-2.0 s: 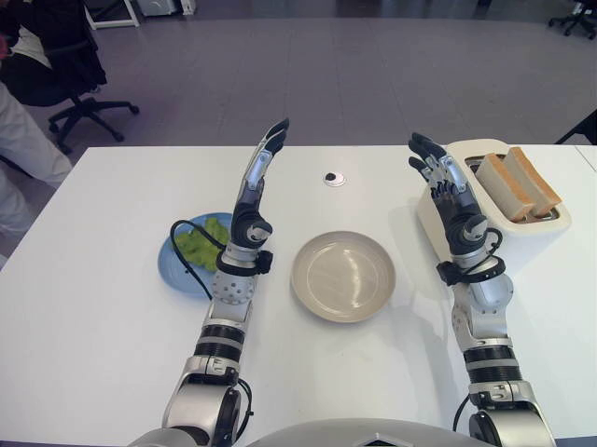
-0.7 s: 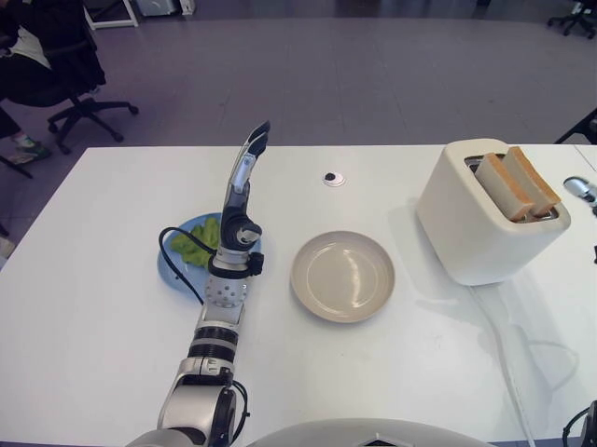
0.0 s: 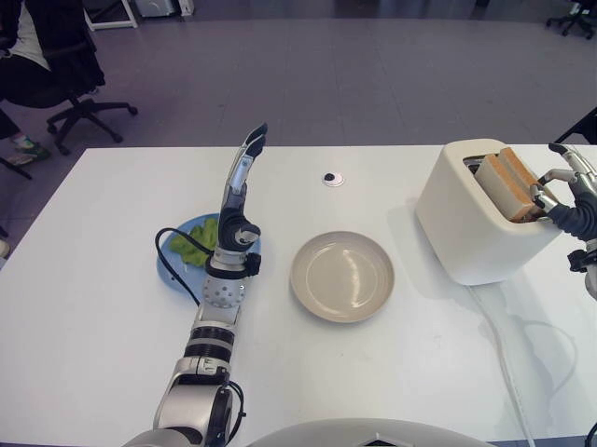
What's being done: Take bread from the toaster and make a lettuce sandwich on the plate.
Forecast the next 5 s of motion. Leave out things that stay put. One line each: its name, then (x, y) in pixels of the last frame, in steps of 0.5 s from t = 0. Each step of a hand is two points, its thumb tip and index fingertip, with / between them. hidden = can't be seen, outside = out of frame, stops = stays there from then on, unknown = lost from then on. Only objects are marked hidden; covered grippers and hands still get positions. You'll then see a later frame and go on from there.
white bread slice: (515, 187) (521, 184) (532, 173) (539, 142) (381, 263) (345, 289) stops
white bread slice: (500, 191) (493, 192) (500, 191) (500, 191) (500, 191) (500, 191) (500, 191) (500, 191) (500, 191) (500, 191) (510, 182)
green lettuce leaf: (204, 244) (204, 244) (204, 244) (205, 244) (206, 245) (215, 239) (253, 229) (333, 245) (345, 289) stops
beige plate: (343, 277) (343, 277) (343, 277) (343, 277) (343, 279) (345, 290) stops
left robot hand: (252, 237)/(267, 124) (257, 237)/(269, 127) (266, 234)/(269, 135) (261, 233)/(249, 165) (235, 266)/(223, 229) (224, 259)/(225, 238) (255, 243)/(255, 219) (326, 256)/(333, 234) (335, 332)/(356, 278) (321, 293)/(340, 223) (322, 293)/(341, 223)
right robot hand: (534, 187)/(540, 181) (521, 201)/(532, 164) (541, 175)/(549, 160) (563, 138)/(562, 122) (391, 245)/(389, 229) (369, 267)/(368, 239) (433, 235)/(402, 172) (528, 219)/(479, 121) (553, 206)/(529, 132) (504, 211)/(508, 161) (516, 189)/(526, 162)

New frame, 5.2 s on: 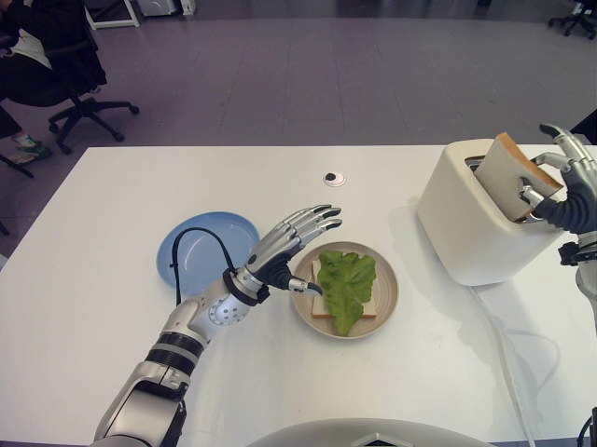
white bread slice: (344, 289) (344, 289) (344, 289) (345, 303) (347, 317) (351, 325) (351, 325) (344, 297) (335, 250) (338, 239) (338, 239)
white bread slice: (514, 179) (468, 179) (394, 237) (355, 286) (357, 300) (362, 308) (362, 308) (355, 280) (346, 235) (349, 228) (349, 228)
green lettuce leaf: (346, 288) (346, 288) (346, 289) (346, 307) (349, 325) (354, 337) (354, 337) (346, 305) (336, 252) (339, 240) (339, 240)
beige plate: (345, 290) (345, 290) (345, 290) (344, 302) (346, 315) (350, 322) (350, 322) (343, 293) (336, 246) (340, 236) (340, 236)
left robot hand: (322, 293)/(341, 223) (254, 277)/(291, 170) (207, 298)/(289, 181) (265, 322)/(329, 244) (307, 317)/(341, 256) (297, 304)/(330, 232) (303, 383)/(318, 370) (305, 370)/(310, 364) (297, 295)/(305, 256) (252, 259)/(271, 148) (269, 255)/(285, 148)
right robot hand: (521, 181)/(533, 162) (487, 177)/(499, 155) (407, 226)/(411, 207) (360, 268)/(357, 251) (369, 260)/(358, 228) (390, 238)/(365, 181) (403, 346)/(387, 335) (390, 379)/(376, 371) (394, 286)/(375, 253) (500, 222)/(449, 127) (450, 244)/(409, 142)

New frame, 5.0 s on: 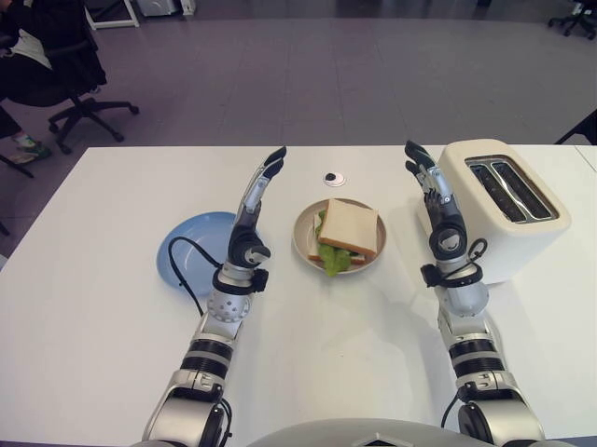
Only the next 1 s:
left robot hand: (269, 255)/(285, 148) (269, 249)/(285, 145) (270, 242)/(285, 142)
right robot hand: (450, 244)/(409, 142) (449, 241)/(410, 135) (449, 238)/(411, 128)

